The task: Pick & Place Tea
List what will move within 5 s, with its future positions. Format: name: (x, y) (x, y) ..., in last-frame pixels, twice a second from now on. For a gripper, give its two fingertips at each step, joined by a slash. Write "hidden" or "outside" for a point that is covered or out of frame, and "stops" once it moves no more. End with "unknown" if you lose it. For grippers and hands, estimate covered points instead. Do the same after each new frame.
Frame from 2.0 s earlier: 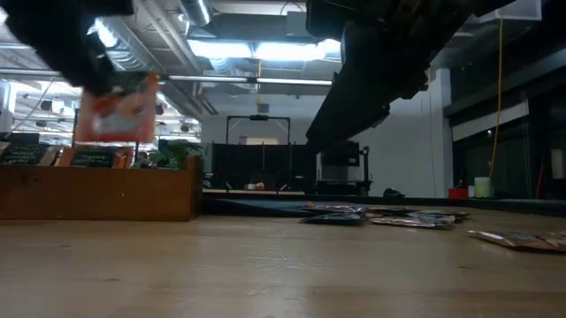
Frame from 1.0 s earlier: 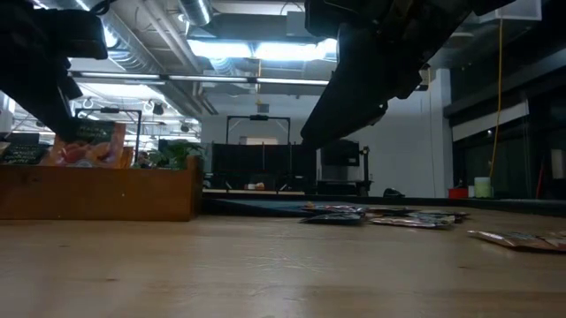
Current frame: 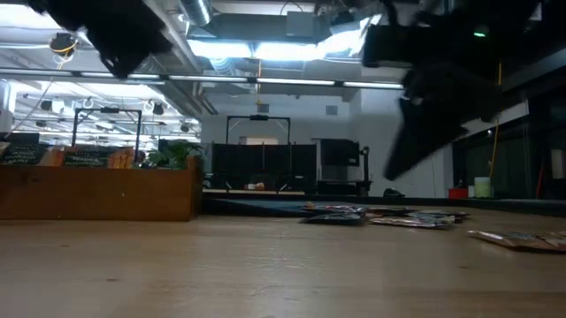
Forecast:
dark blue tea packet: (333, 218) (333, 218) (333, 218) (333, 218) (338, 223) (302, 231) (281, 232) (265, 231) (252, 231) (245, 232) (239, 233)
robot's left gripper: (173, 47)/(166, 31) (295, 118)/(296, 113) (341, 169)/(341, 169) (327, 203)/(327, 203) (322, 243)/(322, 243) (274, 263)/(274, 263) (261, 261)/(261, 262) (243, 251)/(243, 252) (230, 236)/(230, 237) (233, 224)/(233, 225) (240, 219)/(240, 219)
robot's right gripper: (389, 175)/(390, 169) (410, 179)/(412, 173) (469, 176)/(473, 168) (466, 173)/(472, 166) (462, 173)/(468, 167) (461, 189)/(456, 189) (432, 201)/(422, 202) (384, 212)/(382, 214) (332, 195)/(341, 211) (294, 193)/(308, 214) (278, 197)/(292, 227)

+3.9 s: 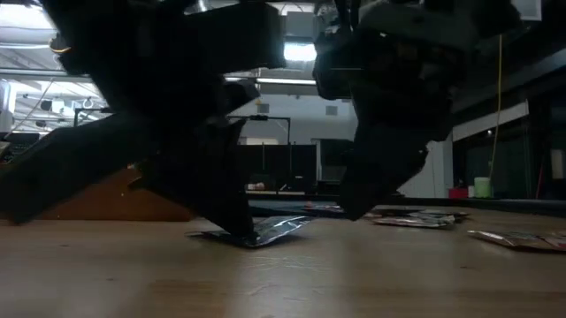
dark blue tea packet: (253, 231) (247, 231) (240, 232) (235, 233) (235, 233) (236, 232) (238, 230) (240, 220) (244, 216) (258, 214) (277, 160)
robot's left gripper: (233, 242)/(233, 242) (230, 226)/(230, 226) (239, 221)/(238, 221) (243, 216)/(243, 216) (198, 171)/(198, 171) (198, 235)/(198, 236) (198, 249)/(197, 249) (209, 244)/(209, 244) (202, 240)/(201, 240) (186, 142)/(185, 142) (206, 44)/(206, 43)
robot's right gripper: (340, 201)/(348, 213) (297, 184)/(310, 204) (275, 199)/(289, 226) (280, 199)/(294, 229) (285, 205)/(296, 232) (284, 206)/(295, 232) (279, 204)/(293, 231) (242, 217)/(261, 247) (248, 235)/(250, 237) (257, 238)/(258, 240) (286, 167)/(286, 169)

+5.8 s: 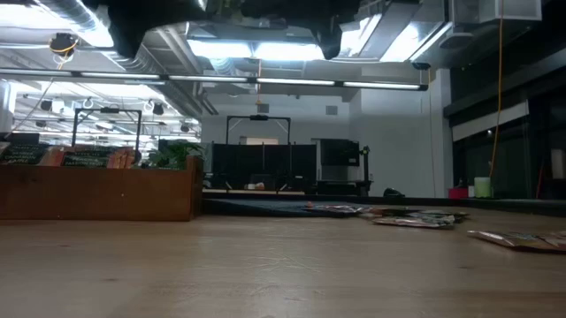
dark blue tea packet: (241, 7) hidden (239, 12) (215, 84) (185, 106) (159, 135) (159, 149) (167, 150) (165, 181) stops
robot's left gripper: (208, 14)/outside outside outside (216, 61)/(216, 61) (176, 80)/(176, 80) (161, 136)/(161, 135) (172, 145)/(172, 145) (178, 144)/(177, 144) (181, 145)/(174, 143) (228, 109)/(223, 103) (291, 69)/(289, 62)
robot's right gripper: (243, 6)/(244, 8) outside outside (307, 112)/(311, 122) (392, 160)/(395, 150) (396, 160)/(399, 150) (392, 158)/(397, 147) (388, 157)/(394, 147) (393, 162)/(398, 153) (476, 169)/(467, 178) (561, 157)/(536, 160)

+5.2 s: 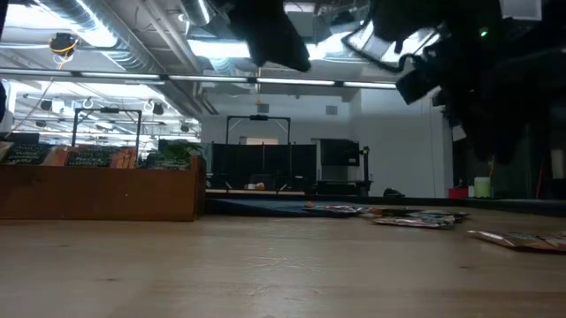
tan vanilla tea packet: (525, 240) (525, 240) (525, 240) (513, 240) (458, 240) (375, 233) (373, 233) (372, 233) (386, 226) (386, 226) (392, 223)
robot's left gripper: (308, 67)/(307, 59) (328, 147)/(327, 145) (327, 149)/(327, 149) (325, 147)/(326, 145) (314, 170)/(315, 163) (314, 207)/(317, 206) (332, 196)/(334, 194) (331, 196)/(332, 196) (330, 236)/(330, 236) (327, 241)/(327, 242) (349, 228)/(349, 229)
robot's right gripper: (512, 160)/(492, 156) (507, 148)/(490, 146) (553, 216)/(549, 215) (547, 253)/(547, 253) (448, 232)/(448, 232) (374, 227)/(374, 227) (367, 215)/(367, 215) (445, 176)/(445, 176) (451, 177)/(453, 186) (446, 185)/(455, 220) (428, 191)/(437, 219)

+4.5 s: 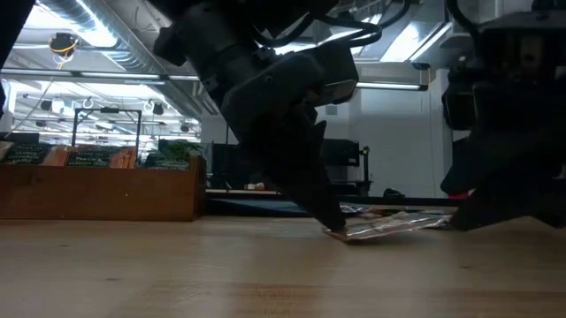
tan vanilla tea packet: (386, 226) (392, 223) (397, 220) (402, 217) (398, 208) (369, 190) (327, 161) (311, 151) (302, 145) (291, 135) (277, 119)
robot's left gripper: (327, 241)/(327, 242) (349, 228)/(349, 229) (354, 223)/(355, 223) (351, 179)/(352, 178) (326, 138)/(332, 133) (329, 92)/(334, 74) (320, 100)/(322, 77) (318, 106)/(320, 94) (306, 119)/(307, 110) (306, 110)/(306, 110) (285, 91)/(285, 90)
robot's right gripper: (446, 185)/(455, 220) (428, 191)/(437, 219) (425, 203)/(426, 204) (431, 210)/(431, 211) (422, 198)/(422, 199) (397, 176)/(397, 176) (352, 144)/(352, 144) (327, 123)/(327, 123) (323, 110)/(323, 111) (322, 120)/(322, 120) (327, 120)/(326, 135)

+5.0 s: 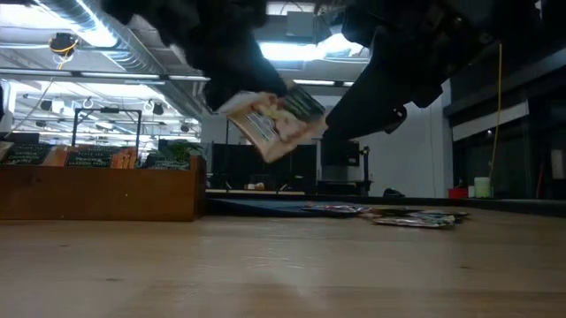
tan vanilla tea packet: (277, 119) (274, 19) hidden (279, 3) (280, 11) (294, 51) (303, 74) (303, 72) (303, 70) (237, 103) (185, 90)
robot's left gripper: (285, 91)/(285, 90) (260, 4)/(260, 4) outside outside outside (257, 7)/outside (292, 74)/(293, 50) (297, 42)/(295, 28) (288, 42)/(288, 42) (241, 90)/(241, 90) (140, 58)/(140, 58)
robot's right gripper: (327, 120)/(326, 135) (286, 54)/(290, 86) outside/(265, 27) outside/(262, 5) (263, 12)/(264, 16) (308, 93)/(308, 96) (314, 94)/(314, 98) (315, 94)/(315, 99) (316, 87)/(314, 109) (334, 122)/(334, 150) (337, 130)/(337, 155)

